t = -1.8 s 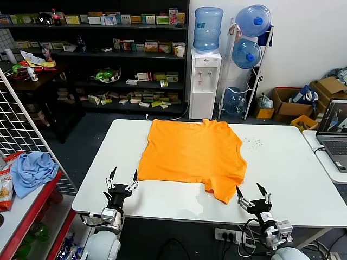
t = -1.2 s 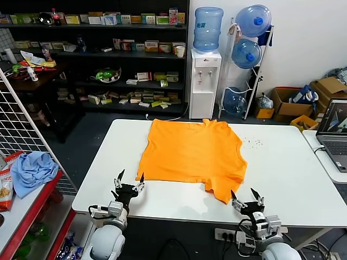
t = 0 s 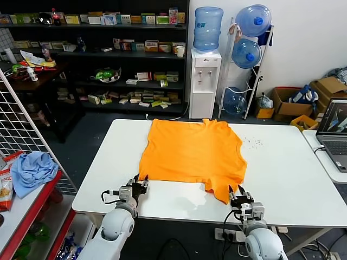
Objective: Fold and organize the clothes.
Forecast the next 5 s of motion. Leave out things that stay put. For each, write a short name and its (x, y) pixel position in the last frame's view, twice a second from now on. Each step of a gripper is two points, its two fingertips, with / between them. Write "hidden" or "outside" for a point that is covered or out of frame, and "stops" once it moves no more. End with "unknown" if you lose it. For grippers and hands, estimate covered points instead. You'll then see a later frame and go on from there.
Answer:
orange t-shirt: (194, 155) (193, 157) (192, 158) (190, 159) (190, 162) (191, 170) (192, 169) (192, 163) stops
robot's left gripper: (138, 174)/(148, 175) (141, 178)/(143, 178) (140, 181)/(141, 181) (139, 183)/(140, 184) (138, 186)/(139, 186) (132, 187)/(133, 187) (133, 183)/(134, 183) (136, 172)/(137, 173) (134, 166)/(138, 167) (127, 173)/(142, 176) (127, 177)/(145, 178)
robot's right gripper: (239, 187)/(230, 187) (237, 190)/(235, 190) (237, 191)/(231, 191) (240, 193)/(228, 192) (235, 197)/(233, 197) (247, 204)/(245, 204) (248, 196)/(247, 196) (244, 172)/(242, 172) (244, 167)/(236, 169) (257, 180)/(238, 184) (252, 186)/(237, 189)

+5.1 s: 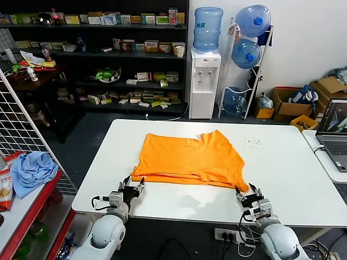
orange t-shirt: (191, 161) (194, 162) (195, 166) (196, 176) (197, 181) (197, 182) (197, 182) (197, 182) (197, 182) (196, 182) (196, 187)
robot's left gripper: (128, 177)/(144, 178) (135, 180)/(139, 180) (134, 183)/(135, 183) (131, 196)/(132, 196) (125, 194)/(135, 195) (126, 168)/(145, 171) (131, 151)/(148, 153) (135, 150)/(151, 152) (140, 153)/(150, 154) (145, 155)/(147, 155) (141, 154)/(142, 154)
robot's right gripper: (250, 186)/(237, 189) (247, 190)/(245, 190) (252, 192)/(251, 192) (258, 205)/(256, 206) (265, 199)/(252, 203) (262, 167)/(242, 171) (255, 148)/(237, 151) (245, 153)/(231, 155) (232, 158)/(227, 159) (230, 158)/(229, 158) (240, 158)/(239, 159)

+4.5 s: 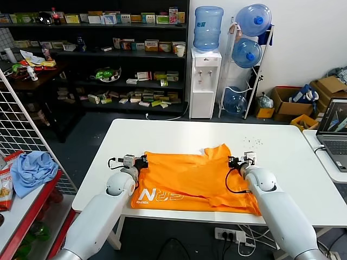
orange t-shirt: (196, 182) (196, 187) (197, 193) (197, 195) (197, 195) (198, 196) (177, 191) (151, 186) (149, 185) (161, 186) (165, 188)
robot's left gripper: (145, 155)/(147, 155) (141, 154)/(142, 154) (138, 172)/(139, 172) (134, 180)/(143, 181) (132, 189)/(150, 190) (138, 190)/(146, 191) (137, 188)/(138, 188) (94, 174)/(96, 174) (108, 169)/(110, 169) (156, 177)/(157, 178) (181, 178)/(189, 178)
robot's right gripper: (230, 158)/(229, 158) (240, 158)/(239, 159) (249, 187)/(248, 187) (255, 196)/(244, 199) (259, 200)/(237, 205) (258, 200)/(236, 206) (258, 198)/(236, 204) (257, 193)/(236, 198) (261, 190)/(239, 194) (264, 190)/(242, 193) (263, 188)/(241, 192)

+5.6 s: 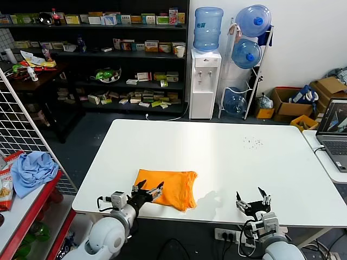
orange t-shirt: (165, 188) (165, 188) (165, 188) (144, 184) (123, 179) (101, 174) (65, 161) (72, 161) (99, 164) (135, 168) (171, 171)
robot's left gripper: (150, 181)/(168, 182) (129, 183)/(146, 184) (132, 182)/(146, 183) (141, 184)/(145, 184) (134, 182)/(136, 182) (82, 169)/(84, 170) (38, 148)/(40, 149) (57, 148)/(59, 149) (107, 158)/(109, 159) (151, 165)/(153, 166) (192, 169)/(194, 170)
robot's right gripper: (260, 189)/(238, 193) (261, 191)/(239, 195) (260, 191)/(238, 195) (259, 191)/(237, 196) (257, 189)/(235, 194) (250, 186)/(229, 191) (246, 185)/(225, 190) (248, 188)/(227, 193) (251, 190)/(230, 195) (259, 191)/(237, 195) (266, 193)/(244, 196)

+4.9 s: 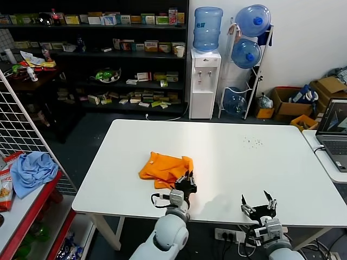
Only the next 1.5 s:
orange t-shirt: (168, 170) (181, 174) stops
robot's left gripper: (186, 169)/(188, 169) (205, 169)/(214, 170) (187, 161)/(207, 163) (133, 165)/(154, 169)
robot's right gripper: (265, 192)/(243, 196) (264, 191)/(242, 195) (262, 186)/(240, 189) (253, 174)/(232, 177)

